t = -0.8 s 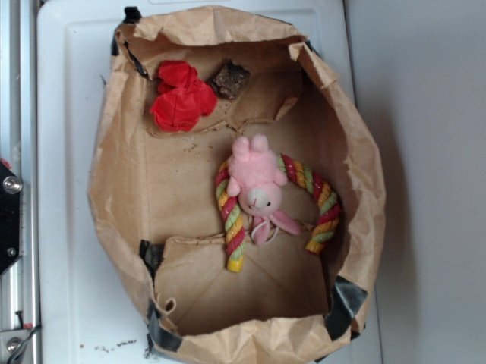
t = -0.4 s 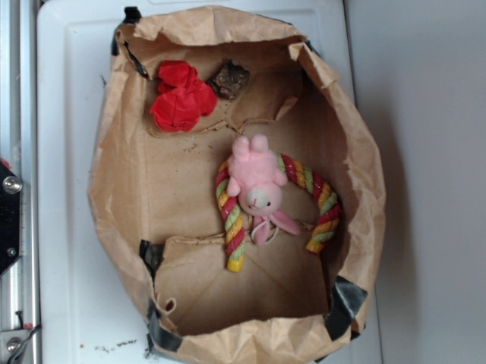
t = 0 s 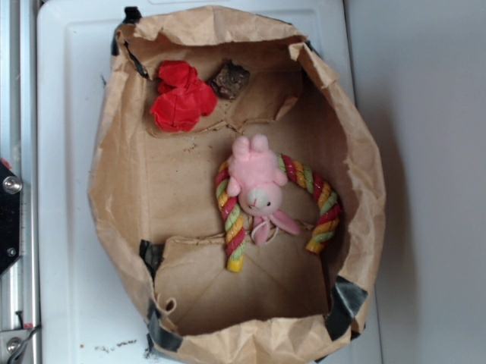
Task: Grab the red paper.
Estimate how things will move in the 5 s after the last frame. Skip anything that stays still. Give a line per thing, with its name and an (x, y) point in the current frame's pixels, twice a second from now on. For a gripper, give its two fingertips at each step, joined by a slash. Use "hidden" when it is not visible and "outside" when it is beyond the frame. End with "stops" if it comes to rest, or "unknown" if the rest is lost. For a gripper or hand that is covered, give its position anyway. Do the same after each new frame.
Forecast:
black robot gripper: outside outside outside (129, 136)/(141, 64) (153, 135)/(164, 62) (177, 133)/(189, 59) (178, 133)/(190, 59) (183, 134)/(195, 60) (208, 132)/(220, 60) (223, 126)/(235, 56) (205, 128)/(217, 60)

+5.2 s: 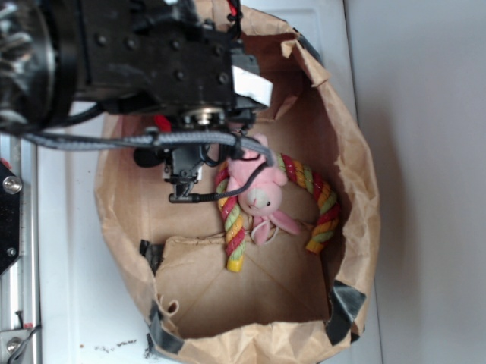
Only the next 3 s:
crumpled red paper: (181, 96) (181, 96) (181, 96) hidden (185, 93) (179, 94) (175, 105)
black robot gripper: (197, 129)/(210, 62) (197, 123)/(209, 61) (196, 118)/(208, 59) (198, 108)/(209, 64) (196, 98)/(201, 76) (196, 101)/(201, 78) (192, 108)/(197, 83)

